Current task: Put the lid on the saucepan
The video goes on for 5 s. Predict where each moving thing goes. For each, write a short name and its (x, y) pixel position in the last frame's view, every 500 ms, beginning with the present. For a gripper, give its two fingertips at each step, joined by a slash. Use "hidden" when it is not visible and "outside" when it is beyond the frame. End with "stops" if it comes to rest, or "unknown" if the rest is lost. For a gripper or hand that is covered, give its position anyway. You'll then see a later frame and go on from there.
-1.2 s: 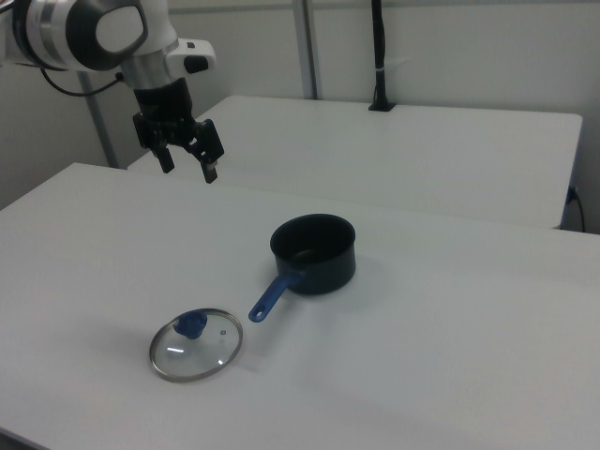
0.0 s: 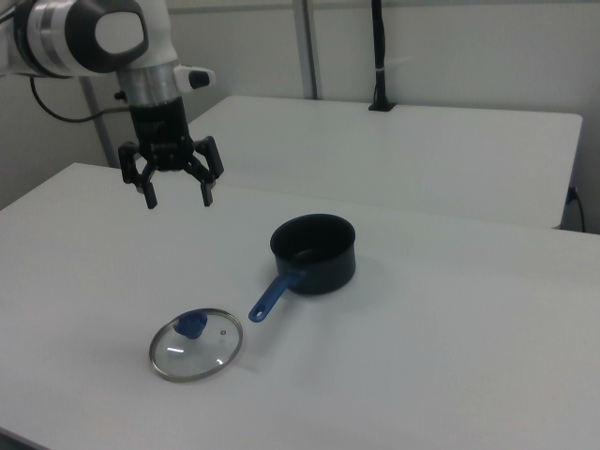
glass lid with blue knob: (196, 343) (197, 344) (198, 343) (198, 335) (199, 327) (226, 295) (269, 248) (302, 215) (306, 225) (309, 234) (308, 236)
gripper: (205, 203)/(154, 206) (202, 294)/(167, 285) (202, 334)/(170, 324) (209, 328)/(178, 320) (205, 334)/(185, 329) (218, 250)/(197, 248) (264, 206)/(243, 203) (317, 212)/(297, 207) (317, 229)/(299, 223) (320, 233)/(303, 230) (320, 244)/(293, 238)

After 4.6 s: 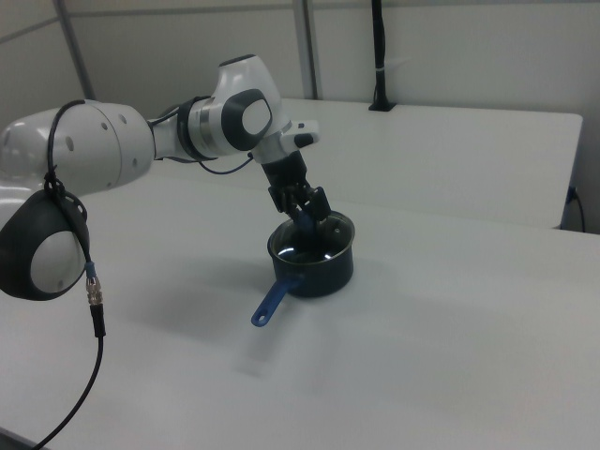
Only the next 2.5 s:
gripper: (320, 234)/(303, 230) (316, 244)/(289, 238) (284, 201)/(259, 193) (216, 170)/(192, 160) (197, 175)/(161, 172) (213, 175)/(174, 172)

